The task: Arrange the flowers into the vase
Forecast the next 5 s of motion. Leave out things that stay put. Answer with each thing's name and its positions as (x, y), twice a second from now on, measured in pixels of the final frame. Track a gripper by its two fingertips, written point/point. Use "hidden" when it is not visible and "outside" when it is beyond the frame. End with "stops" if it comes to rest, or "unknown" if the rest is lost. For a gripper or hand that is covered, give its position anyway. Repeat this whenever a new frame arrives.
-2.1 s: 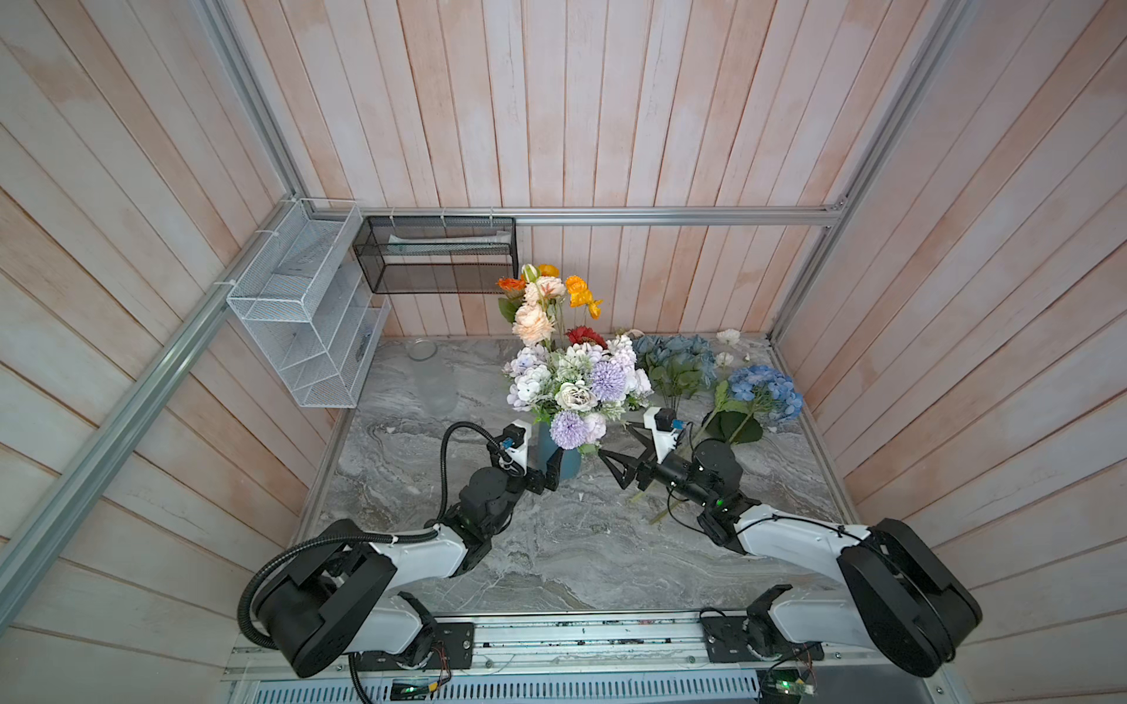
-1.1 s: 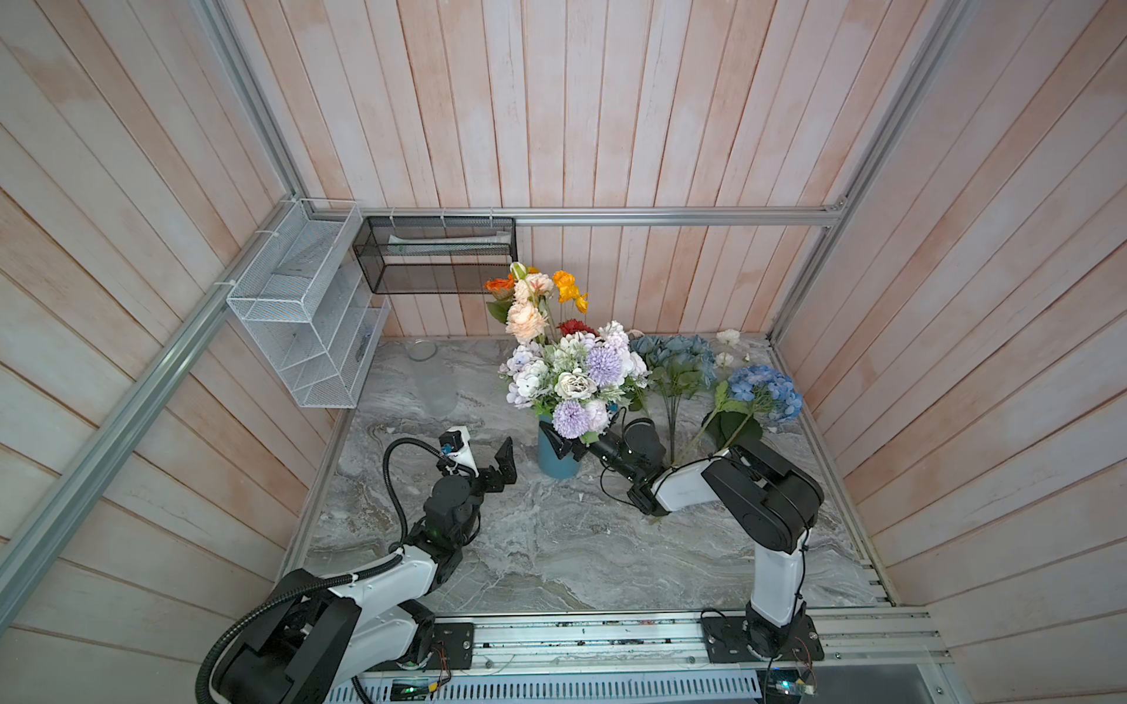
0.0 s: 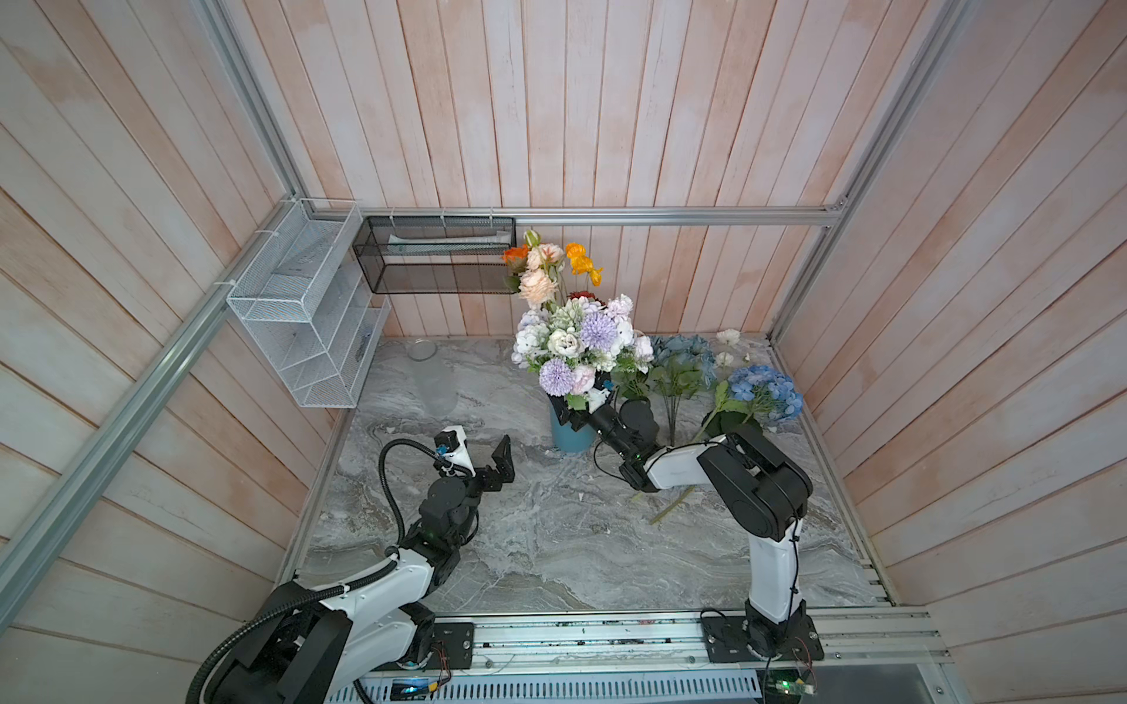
teal vase with mixed bouquet: (574, 340) (580, 297) (574, 297) stops
robot's left gripper: (466, 441)/(507, 438) (464, 442)/(506, 439) (460, 440)/(503, 437) (456, 440)/(499, 436) (454, 440)/(497, 436) (440, 432)/(483, 425) (429, 406)/(470, 394) (403, 379)/(443, 364) (410, 363)/(449, 353) (417, 359)/(445, 354) (426, 362)/(455, 359)
robot's right gripper: (547, 387)/(574, 368) (552, 336)/(580, 321) (539, 333)/(567, 322) (538, 334)/(567, 324) (539, 339)/(574, 327) (557, 369)/(592, 356) (593, 391)/(632, 381) (636, 398)/(675, 395) (637, 398)/(676, 395) (643, 393)/(683, 391) (649, 394)/(691, 393)

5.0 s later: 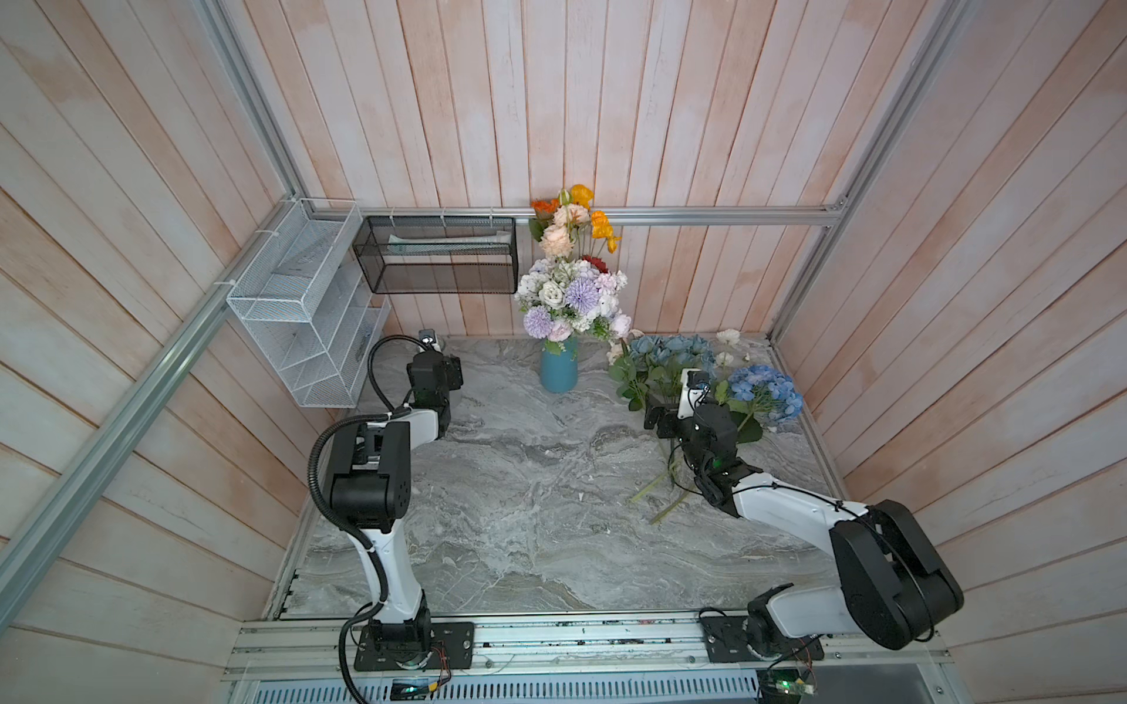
clear glass vase: (439, 371) (512, 384) (563, 435) (570, 444) stops
blue rose bunch: (671, 380) (671, 380) (671, 380) (671, 380) (671, 380) (671, 380) (672, 378) (677, 370) (682, 362) (706, 320) (697, 265)
robot's left gripper: (423, 361)/(452, 357) (499, 370)/(530, 374) (554, 418)/(587, 426) (559, 431)/(590, 440) (551, 425)/(596, 435) (532, 411)/(579, 417) (477, 408)/(519, 399) (487, 415)/(525, 405) (493, 415)/(531, 407) (508, 416)/(545, 413) (507, 413)/(544, 411)
robot's right gripper: (648, 394)/(690, 393) (672, 389)/(716, 394) (712, 397)/(753, 412) (709, 391)/(746, 404) (698, 380)/(731, 390) (676, 388)/(696, 392) (665, 408)/(680, 411) (668, 415)/(669, 415) (673, 410)/(674, 410) (699, 371)/(701, 371) (695, 333)/(696, 332)

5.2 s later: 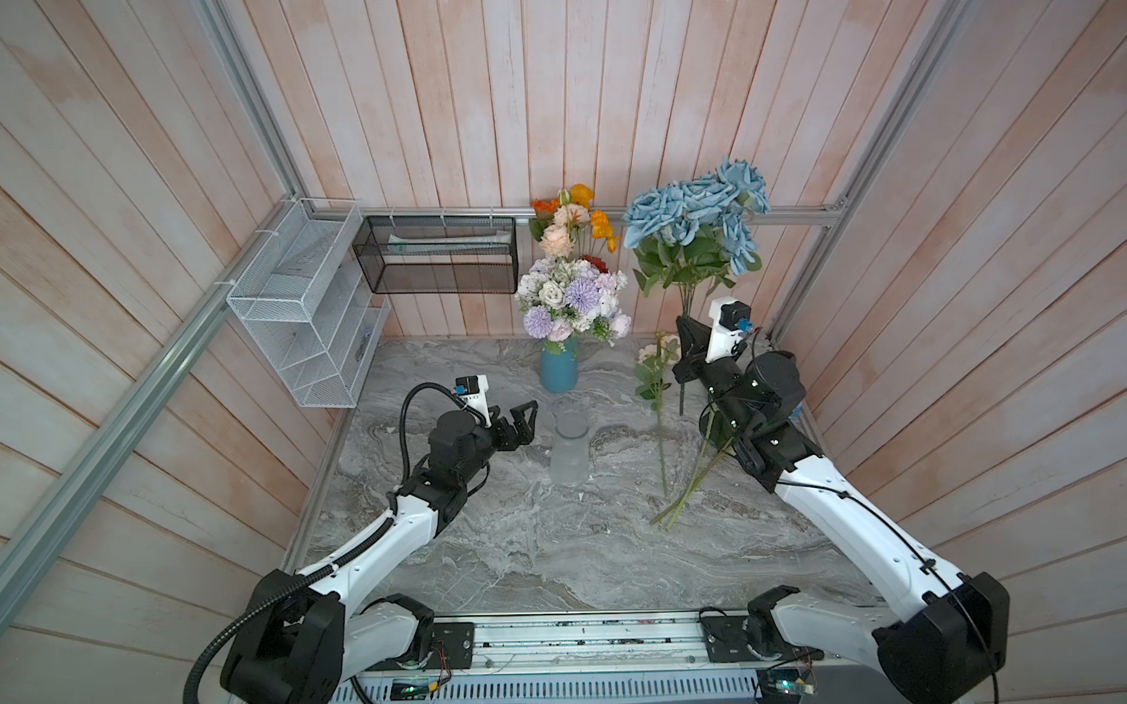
blue rose bunch: (694, 246) (615, 238) (561, 252) (554, 301) (553, 340) (559, 357) (564, 374) (566, 380) (569, 377) stops
robot's left gripper: (500, 408)/(536, 405) (479, 421)/(508, 409) (474, 426)/(501, 413) (477, 426)/(503, 413) (480, 427)/(506, 414) (483, 429)/(508, 416) (491, 431)/(518, 423) (509, 442)/(539, 444) (538, 446)/(569, 456) (555, 405)/(586, 417) (552, 403)/(584, 412)
robot's right gripper: (678, 318)/(680, 317) (609, 301)/(611, 300) (558, 327)/(559, 326) (556, 363)/(557, 362) (555, 399)/(556, 398) (557, 411)/(564, 404) (556, 420)/(572, 403) (577, 425)/(601, 401) (623, 422)/(652, 407) (656, 381)/(685, 381) (653, 399)/(676, 402)

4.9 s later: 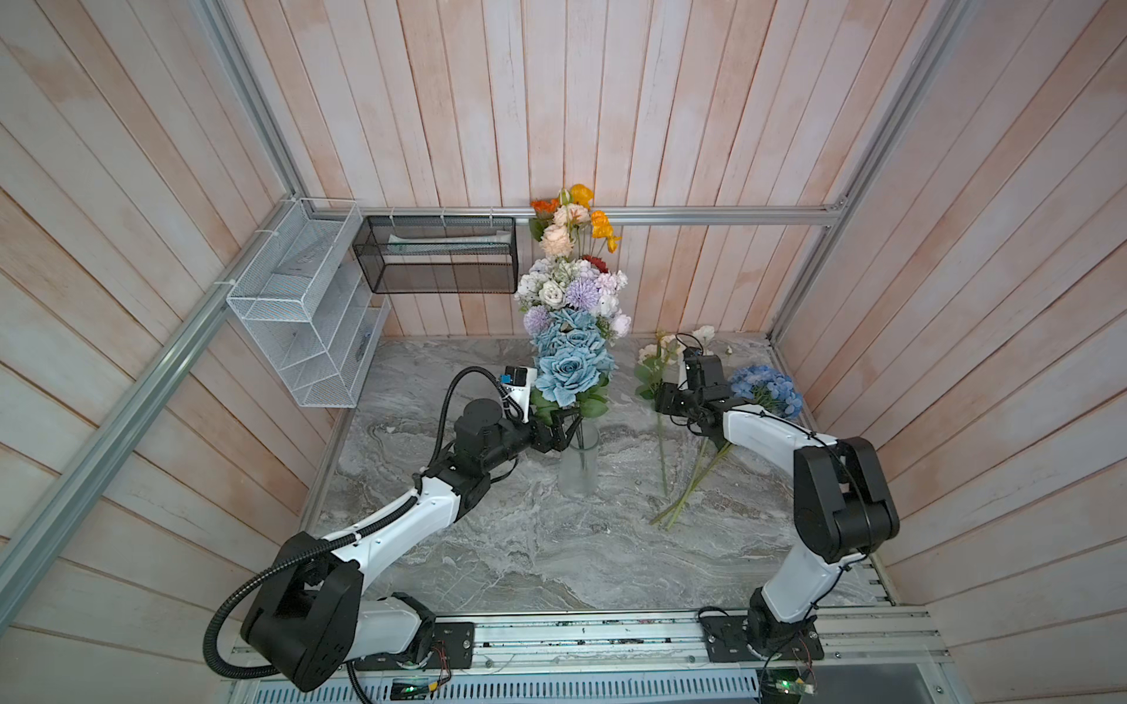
peach rose stem: (657, 394) (657, 394) (662, 391) (669, 372) (675, 330) (678, 289) (637, 282) (596, 334) (567, 373) (550, 386) (539, 391)
robot's left gripper: (552, 402)/(584, 412) (550, 405)/(582, 414) (548, 407)/(580, 416) (546, 406)/(578, 414) (545, 403)/(577, 411) (544, 405)/(576, 412) (543, 408)/(576, 413) (541, 406)/(574, 411) (536, 404)/(569, 410) (524, 418)/(559, 425) (525, 418)/(556, 428)
robot's right gripper: (655, 394)/(679, 398) (653, 415)/(669, 417) (659, 417)/(660, 417) (663, 407)/(664, 407) (679, 356)/(680, 356) (654, 366)/(655, 365) (604, 368)/(605, 366) (575, 390)/(576, 389) (566, 415)/(566, 413) (565, 428)/(565, 427) (562, 434)/(563, 433)

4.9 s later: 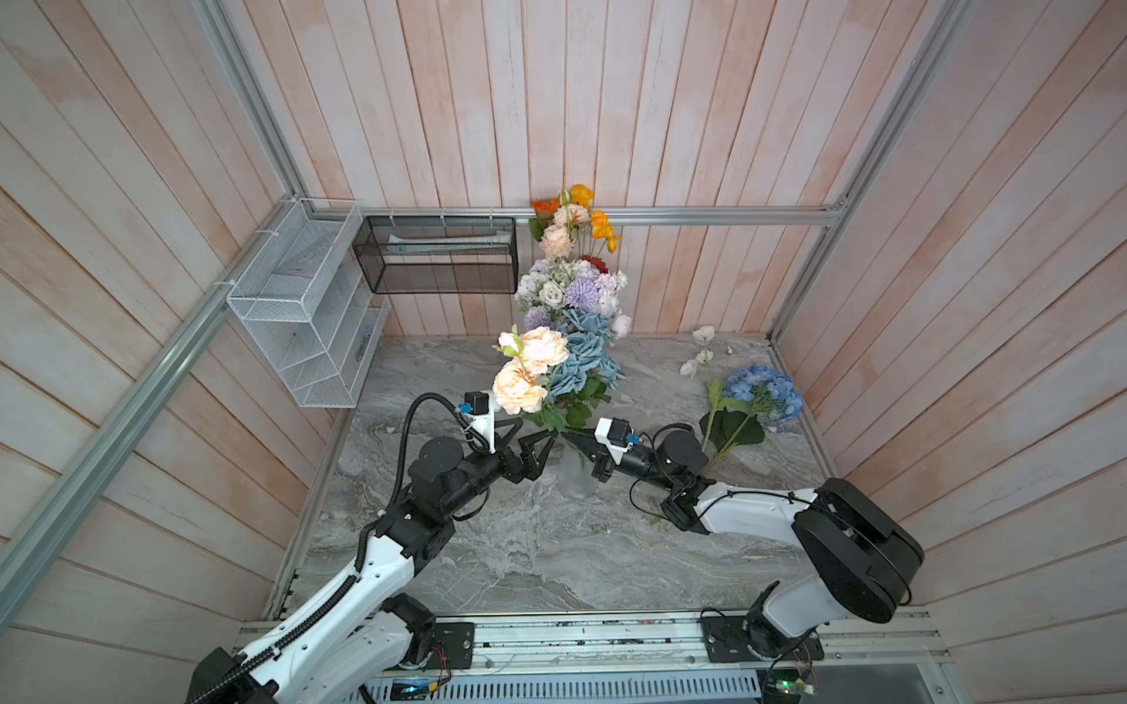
white poppy stem: (706, 408) (706, 408) (706, 408) (706, 408) (706, 408) (706, 408) (706, 408) (704, 407) (714, 356) (723, 305) (716, 263)
robot's left gripper: (523, 421)/(556, 432) (541, 411)/(558, 417) (551, 417)/(561, 421) (564, 426)/(578, 433) (547, 416)/(587, 435) (534, 428)/(573, 445) (522, 427)/(564, 441) (520, 427)/(562, 439) (516, 425)/(558, 436) (492, 426)/(532, 427) (483, 434)/(516, 427)
robot's right gripper: (562, 433)/(563, 431) (561, 438)/(562, 436) (567, 444)/(576, 424) (623, 415)/(644, 396) (694, 379)/(719, 379) (715, 413)/(733, 421) (701, 427)/(714, 433) (698, 436)/(701, 438) (700, 425)/(701, 426) (712, 379)/(713, 379) (702, 338)/(703, 337)

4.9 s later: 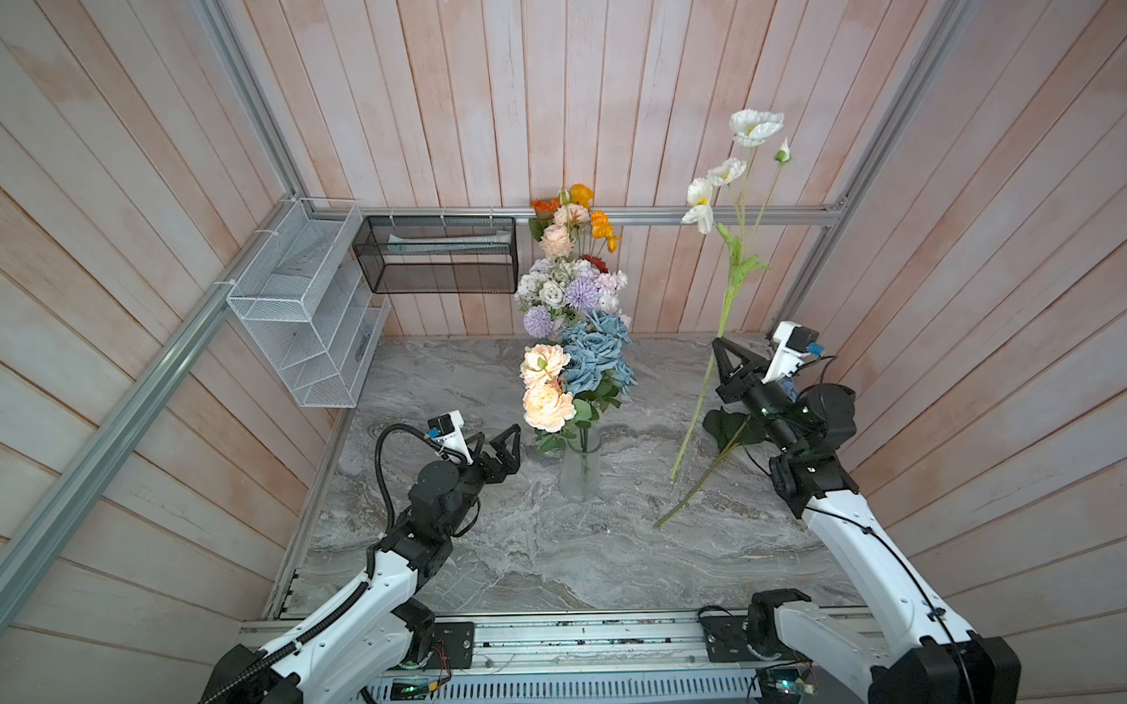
white poppy stem: (731, 264) (656, 258) (603, 272) (578, 308) (564, 338) (551, 368) (548, 368) (546, 371) (536, 376) (555, 360) (570, 363)
robot's right gripper: (716, 340)/(717, 340) (656, 337)/(657, 336) (612, 341)/(613, 340) (591, 373)/(591, 371) (584, 400)/(584, 399) (582, 417)/(582, 416) (579, 426)/(586, 417) (580, 420)/(588, 410) (575, 402)/(576, 400) (587, 398)/(588, 396) (592, 405)/(593, 404)

